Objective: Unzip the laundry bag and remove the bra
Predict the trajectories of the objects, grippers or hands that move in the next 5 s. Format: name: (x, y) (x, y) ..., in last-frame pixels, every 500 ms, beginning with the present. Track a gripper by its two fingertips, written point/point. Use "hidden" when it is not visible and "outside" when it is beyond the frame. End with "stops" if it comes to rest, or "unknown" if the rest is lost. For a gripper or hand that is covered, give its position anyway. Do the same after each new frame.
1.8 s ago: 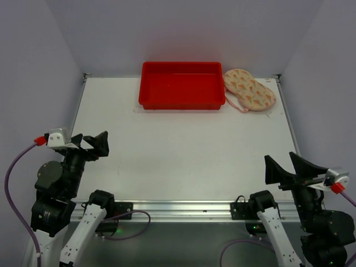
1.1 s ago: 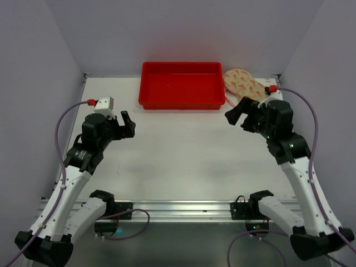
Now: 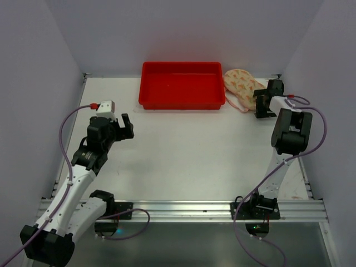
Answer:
floral mesh laundry bag: (249, 90) (248, 96) (244, 111) (181, 151) (179, 156) (179, 156) (176, 152) (173, 149) (173, 149) (174, 147) (167, 144)
robot's left gripper: (112, 127)/(132, 125) (111, 127)/(131, 125) (110, 125)/(130, 124) (116, 125)/(135, 124) (125, 128)/(143, 129) (153, 139)/(168, 139) (163, 169)/(175, 169) (158, 167)/(170, 163) (163, 167)/(171, 162) (176, 161)/(176, 161) (169, 152)/(169, 152)
robot's right gripper: (255, 96)/(256, 112) (260, 106)/(260, 107) (257, 122)/(257, 122) (205, 144)/(205, 144) (203, 134)/(216, 138) (198, 158)/(208, 165) (172, 117)/(183, 122) (192, 133)/(205, 135) (201, 155)/(213, 155) (196, 163)/(206, 159) (181, 173)/(190, 168)

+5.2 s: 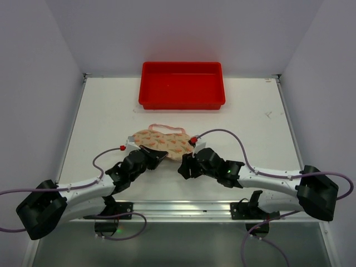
floral mesh laundry bag: (164, 144) (163, 144) (164, 144) (163, 145) (163, 145) (163, 146) (181, 143) (183, 143) (184, 143) (187, 140) (185, 149)
robot's left gripper: (167, 152)/(167, 152) (166, 152)/(166, 152) (166, 152)/(166, 152) (166, 152)/(166, 152) (165, 154)/(165, 154) (160, 156)/(160, 156) (157, 150)/(166, 145) (152, 165)/(160, 158) (160, 159)/(160, 159) (160, 149)/(160, 149) (149, 148)/(163, 141)
robot's right gripper: (178, 170)/(187, 167) (175, 167)/(183, 165) (177, 162)/(184, 160) (176, 161)/(180, 160) (181, 162)/(181, 162) (192, 159)/(192, 159) (174, 176)/(174, 176) (163, 173)/(163, 173) (168, 171)/(168, 171) (195, 165)/(195, 165) (165, 169)/(165, 169)

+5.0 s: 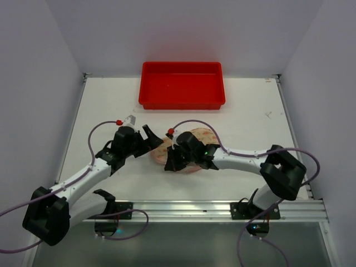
floral mesh laundry bag: (185, 149) (180, 149) (179, 149) (178, 142) (165, 138) (163, 139) (173, 145) (172, 151) (172, 154) (172, 154) (175, 154)
robot's left gripper: (149, 148)/(163, 141) (153, 157)/(157, 155) (156, 155)/(156, 155) (150, 139)/(153, 138) (141, 147)/(156, 140) (153, 158)/(154, 158) (158, 161)/(158, 161) (151, 167)/(158, 166) (143, 151)/(155, 147) (153, 150)/(158, 148) (163, 146)/(163, 146)
robot's right gripper: (165, 169)/(165, 169) (155, 164)/(155, 164) (191, 162)/(191, 162) (204, 162)/(204, 162) (158, 166)/(158, 166) (155, 169)/(155, 169) (196, 171)/(196, 171) (196, 170)/(196, 170) (189, 176)/(204, 174) (193, 171)/(208, 168) (195, 168)/(210, 166)

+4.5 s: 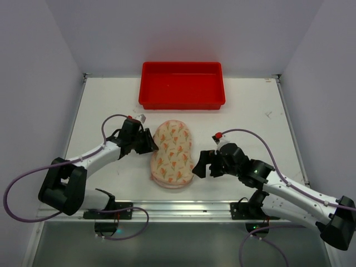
floral mesh laundry bag: (172, 154) (175, 154) (179, 154) (189, 156) (190, 156) (189, 156) (188, 156) (187, 157) stops
yellow bra: hidden hidden (171, 157) (171, 157) (171, 157) (172, 159) (173, 160) (173, 162) (172, 163) (170, 164) (167, 150)
robot's left gripper: (154, 150)/(158, 149) (164, 144)/(164, 144) (209, 133)/(213, 133) (198, 129)/(216, 130) (174, 145)/(188, 146) (173, 152)/(180, 153) (177, 146)/(177, 146) (177, 153)/(180, 153) (172, 150)/(181, 151) (170, 150)/(172, 151) (166, 135)/(166, 135)
robot's right gripper: (193, 171)/(208, 168) (196, 168)/(210, 166) (214, 160)/(230, 160) (226, 157)/(242, 158) (215, 159)/(232, 160) (211, 161)/(227, 162) stops

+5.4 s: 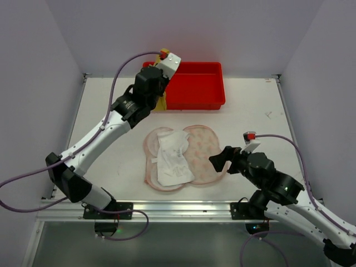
yellow bra: (160, 81) (171, 87) (178, 90) stops
white bra: (173, 158) (173, 158) (173, 158) (173, 158) (171, 154) (161, 131) (148, 105) (157, 65) (176, 80) (175, 89) (176, 88)
robot's left gripper: (158, 76)/(158, 76) (173, 72)/(173, 72) (183, 70)/(195, 84) (173, 105)/(193, 108) (170, 144)/(184, 148) (174, 147)/(174, 147) (147, 93)/(147, 93) (165, 52)/(165, 52) (186, 71)/(188, 75) (178, 69)/(193, 77) (151, 95)/(168, 96)
robot's right gripper: (210, 158)/(226, 157) (205, 153)/(222, 150) (201, 154)/(218, 151) (207, 152)/(223, 153) (208, 157)/(224, 160) (208, 157)/(224, 160) (209, 156)/(224, 159) (206, 159)/(221, 159) (204, 161)/(220, 161) (203, 160)/(218, 159) (201, 161)/(216, 160)

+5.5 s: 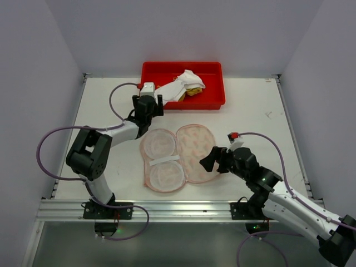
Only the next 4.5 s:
robot's left gripper: (144, 105)/(160, 105) (154, 81)/(170, 81) (163, 90)/(177, 94) (163, 91)/(176, 96) (171, 93)/(173, 94) (169, 89)/(170, 90) (180, 85)/(183, 87) (152, 69)/(170, 73) (121, 96)/(143, 95) (110, 127)/(131, 127)
robot's right gripper: (201, 161)/(215, 161) (200, 161)/(215, 161) (200, 162)/(215, 161) (200, 162)/(215, 162) (200, 163)/(215, 163) (200, 164)/(215, 164) (200, 164)/(215, 164) (207, 153)/(224, 158) (210, 149)/(226, 156) (219, 153)/(219, 153)

